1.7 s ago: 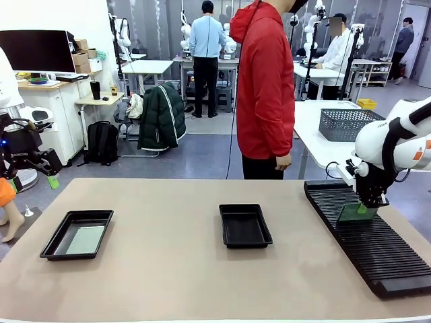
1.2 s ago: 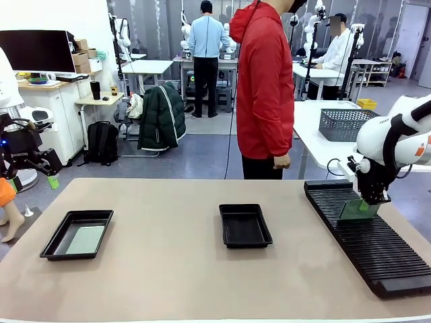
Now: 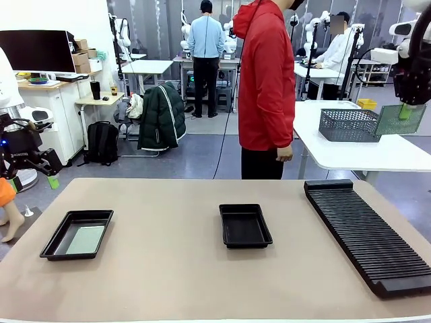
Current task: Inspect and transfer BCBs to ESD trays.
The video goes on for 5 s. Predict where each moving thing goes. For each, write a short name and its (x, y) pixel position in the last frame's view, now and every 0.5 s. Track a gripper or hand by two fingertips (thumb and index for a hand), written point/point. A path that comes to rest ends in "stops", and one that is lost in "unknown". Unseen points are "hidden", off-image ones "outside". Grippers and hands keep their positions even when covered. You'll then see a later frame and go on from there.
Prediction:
green circuit board: (400, 120) (399, 118) (399, 116) (398, 115) (387, 122) (368, 134) (331, 163) (295, 186) (267, 202) (251, 211) (242, 216)
human hand: (290, 158)/(286, 161) (288, 156)/(283, 159) (286, 154)/(281, 157) (285, 153)/(280, 156) (284, 153)/(279, 155) (283, 153)/(278, 155) stops
robot's right gripper: (401, 119)/(401, 119) (399, 114)/(400, 115) (399, 113)/(400, 114) (399, 114)/(400, 114) (393, 117)/(393, 117) (368, 133)/(368, 133) (332, 162)/(332, 162) (295, 185)/(295, 185) (266, 200)/(265, 200) (252, 211)/(251, 211) (242, 215)/(242, 214)

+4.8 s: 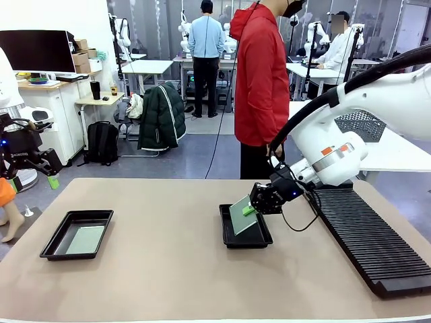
green circuit board: (243, 215) (241, 218) (239, 222) (238, 223) (238, 224) (241, 228) stops
human hand: (281, 154)/(276, 157) (281, 155)/(276, 157) (281, 155)/(277, 158) (283, 157)/(278, 159) (285, 159)/(280, 162) (286, 162)/(281, 165) outside outside outside outside outside
robot's right gripper: (245, 213)/(244, 213) (241, 218)/(240, 217) (239, 222)/(238, 222) (239, 223)/(238, 223) (241, 225)/(236, 220) (254, 223)/(237, 212) (269, 212)/(245, 205) (282, 201)/(254, 199) stops

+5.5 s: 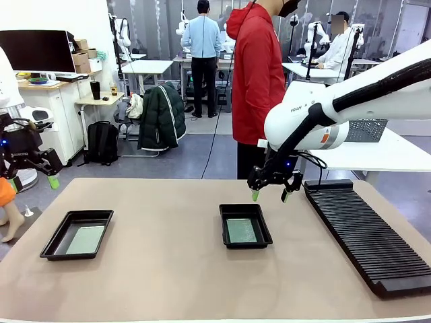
human hand: outside (279, 153)/(274, 156) (279, 155)/(274, 157) (281, 158)/(276, 160) (284, 162)/(279, 164) (286, 164)/(281, 167) (287, 165)/(282, 167) (286, 164)/(281, 167) (286, 162)/(281, 165) (287, 158)/(282, 161) (286, 155)/(281, 158)
robot's left gripper: (54, 188)/(22, 190) (82, 169)/(49, 171) (123, 154)/(90, 156) (161, 162)/(130, 165) (192, 173)/(162, 177) (217, 184)/(189, 189) (231, 199)/(203, 203) (235, 209)/(208, 211) (238, 214)/(211, 216) (236, 218)/(209, 219) (237, 219)/(210, 219)
robot's right gripper: (282, 200)/(255, 199) (297, 195)/(271, 188) (312, 197)/(288, 183) (314, 198)/(294, 181) stops

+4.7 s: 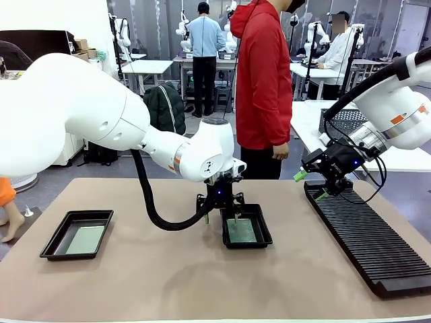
green circuit board: (241, 231) (241, 231) (241, 231) (241, 232) (241, 232) (241, 232) (241, 231) (238, 228) (225, 226) (211, 224) (182, 233)
black plastic tray: (244, 226) (244, 226) (244, 226) (244, 226) (244, 227) (244, 227) (245, 226) (241, 224) (227, 221) (213, 219) (183, 227)
human hand: (287, 157)/(282, 159) (285, 155)/(281, 157) (284, 152)/(279, 155) (283, 151)/(278, 154) (282, 152)/(277, 154) stops
robot's left gripper: (236, 220)/(210, 220) (237, 219)/(211, 219) (233, 221)/(212, 222) (230, 222)/(217, 222) (226, 222)/(222, 222) (226, 222)/(225, 222) (226, 222)/(225, 222) (225, 217)/(224, 217) (218, 214)/(217, 214) (200, 213)/(199, 213) (163, 223)/(162, 223)

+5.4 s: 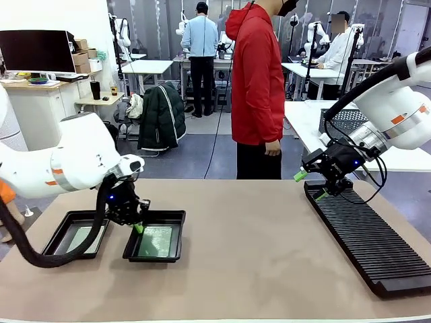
green circuit board: (156, 242) (140, 242) (135, 239) (138, 236) stops
black plastic tray: (156, 236) (141, 236) (136, 233) (138, 230) stops
human hand: (278, 153)/(273, 155) (278, 153)/(273, 155) (278, 153)/(273, 155) (277, 153)/(273, 155) (277, 152)/(273, 155) (278, 152)/(273, 155) (279, 152)/(274, 155) (279, 154)/(275, 157) (280, 156)/(275, 159) (282, 160)/(277, 162) (285, 164)/(281, 167)
robot's left gripper: (142, 231)/(141, 231) (126, 232)/(125, 232) (121, 228)/(120, 228) (124, 226)/(123, 226) (126, 226)/(125, 226) (129, 226)/(123, 227) (131, 223)/(114, 225) (129, 207)/(101, 209) (119, 195)/(87, 195) (116, 186)/(83, 185) (114, 183)/(81, 182)

